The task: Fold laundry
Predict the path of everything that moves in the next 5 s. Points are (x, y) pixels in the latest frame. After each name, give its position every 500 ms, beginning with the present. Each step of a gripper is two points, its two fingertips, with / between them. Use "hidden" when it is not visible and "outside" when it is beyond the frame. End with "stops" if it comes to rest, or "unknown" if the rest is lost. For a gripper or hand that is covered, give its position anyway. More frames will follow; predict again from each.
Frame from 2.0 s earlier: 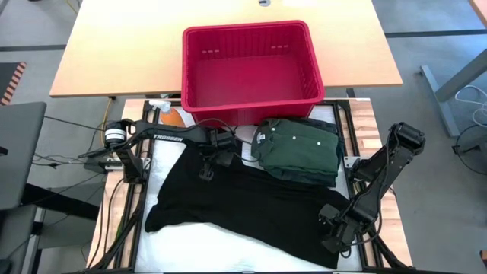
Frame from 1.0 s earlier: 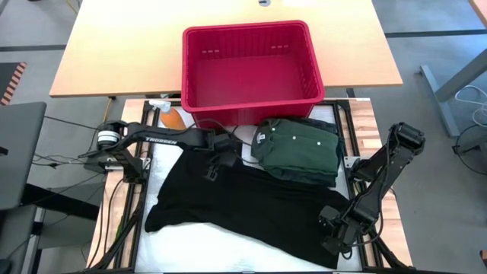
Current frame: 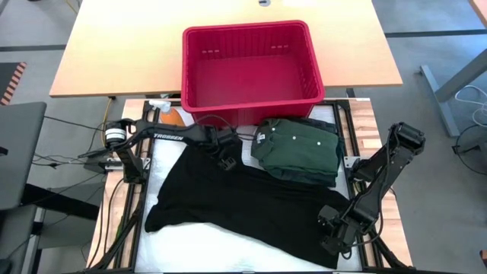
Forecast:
black t-shirt: (243, 201) (243, 201) (243, 201) (245, 203) (247, 206) (246, 212) (245, 213) (246, 211) stops
robot's left gripper: (220, 153)/(227, 161) (219, 158)/(225, 165) (216, 161)/(220, 166) (217, 173)/(217, 173) (193, 205)/(193, 205) (180, 262)/(180, 262) (192, 242)/(192, 242) (186, 207)/(186, 207) (194, 199)/(194, 199) (202, 198)/(202, 202) (186, 180)/(188, 188)
robot's right gripper: (333, 238)/(334, 238) (333, 238)/(334, 238) (334, 236)/(334, 236) (331, 249)/(331, 249) outside outside outside outside (353, 266)/(353, 266) (353, 267)/(357, 264) (320, 261)/(325, 257)

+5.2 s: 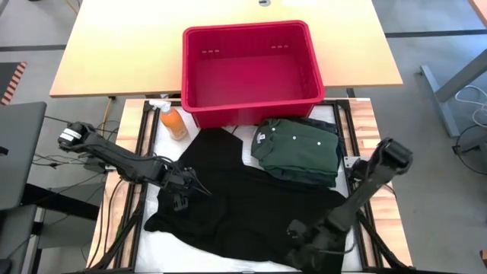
black t-shirt: (244, 208) (250, 207) (250, 199) stops
robot's left gripper: (187, 187)/(188, 193) (176, 182)/(177, 183) (179, 167)/(179, 167) (189, 170)/(189, 170) (186, 178)/(186, 178) (184, 178)/(184, 178) (185, 174)/(185, 174) (185, 173)/(187, 178) (180, 201)/(183, 206) (177, 199)/(181, 204) (174, 195)/(178, 201)
robot's right gripper: (294, 260)/(297, 255) (308, 247)/(311, 243) (307, 234)/(309, 231) (243, 227)/(245, 223) (208, 214)/(211, 211) (228, 236)/(228, 236) (250, 242)/(250, 241) (268, 264)/(269, 264) outside/(286, 272) stops

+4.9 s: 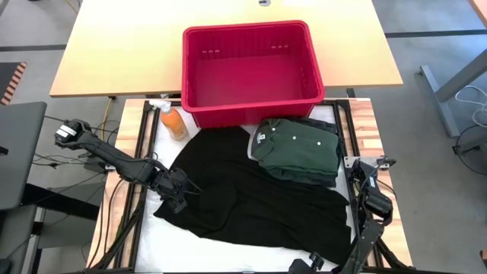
black t-shirt: (250, 201) (250, 201) (250, 201) (243, 206) (238, 209) (239, 214) stops
robot's left gripper: (177, 194)/(180, 200) (171, 200)/(175, 206) (174, 211)/(174, 212) (152, 228)/(152, 228) (138, 236)/(138, 236) (142, 236)/(142, 236) (148, 249)/(148, 249) (134, 235)/(135, 242) (180, 203)/(181, 210) (186, 202)/(187, 209) (185, 200)/(186, 207)
robot's right gripper: (289, 272)/(289, 271) (287, 270)/(288, 269) (289, 265)/(289, 265) outside/(296, 272) (276, 269)/(276, 269) outside (273, 242)/(273, 242) (255, 218)/(256, 218) stops

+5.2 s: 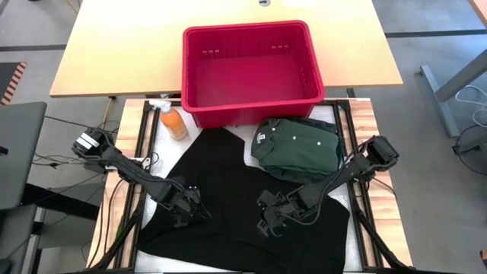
robot's left gripper: (186, 203)/(186, 205) (190, 189)/(190, 189) (185, 194)/(185, 194) (165, 233)/(165, 233) (161, 238)/(161, 243) (177, 218)/(177, 228) (175, 212)/(175, 217) (170, 206)/(171, 211) (185, 181)/(187, 187) (186, 149)/(192, 155) (185, 146)/(191, 152)
robot's right gripper: (257, 219)/(257, 218) (257, 219)/(257, 218) (259, 223)/(259, 222) (260, 223)/(260, 222) (261, 226)/(261, 225) (261, 234)/(261, 233) (269, 237)/(269, 236) (279, 230)/(280, 230) (310, 200)/(313, 199) (309, 199)/(319, 194) (309, 205)/(319, 200)

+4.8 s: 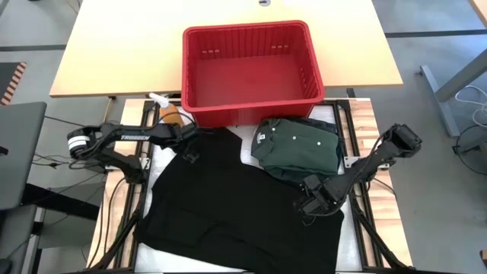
robot's left gripper: (182, 147)/(188, 153) (180, 153)/(183, 156) (178, 158)/(178, 158) (187, 152)/(187, 152) (183, 147)/(183, 147) (173, 159)/(173, 159) (173, 159)/(173, 159) (173, 159)/(173, 159) (174, 159)/(174, 159) (173, 157)/(173, 157) (165, 162)/(165, 162)
robot's right gripper: (306, 204)/(316, 200) (319, 203)/(329, 199) (313, 196)/(321, 193) (332, 186)/(332, 186) (318, 194)/(320, 192) (306, 231)/(308, 229) (309, 201)/(313, 199) (307, 205)/(316, 202) (313, 204)/(313, 204) (330, 192)/(330, 192) (335, 184)/(335, 184)

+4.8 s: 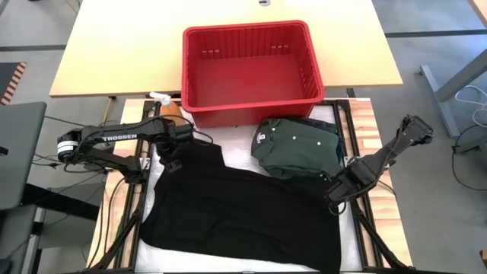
black t-shirt: (237, 213) (239, 215) (238, 228) (238, 228) (238, 229) (238, 230) (238, 228) (241, 224) (244, 220) stops
robot's left gripper: (168, 158)/(168, 158) (163, 170)/(163, 170) (154, 188)/(154, 188) (153, 212)/(153, 212) (148, 217)/(149, 219) (144, 211)/(144, 218) (145, 211)/(145, 218) (177, 204)/(178, 211) (171, 200)/(174, 204) (170, 194)/(174, 198) (173, 200)/(177, 205)
robot's right gripper: (336, 182)/(336, 182) (336, 191)/(336, 191) (359, 220)/(359, 220) (350, 244)/(350, 244) (352, 259)/(353, 255) (316, 250)/(320, 242) (308, 234)/(314, 228) (318, 210)/(324, 206) (313, 209)/(320, 205) stops

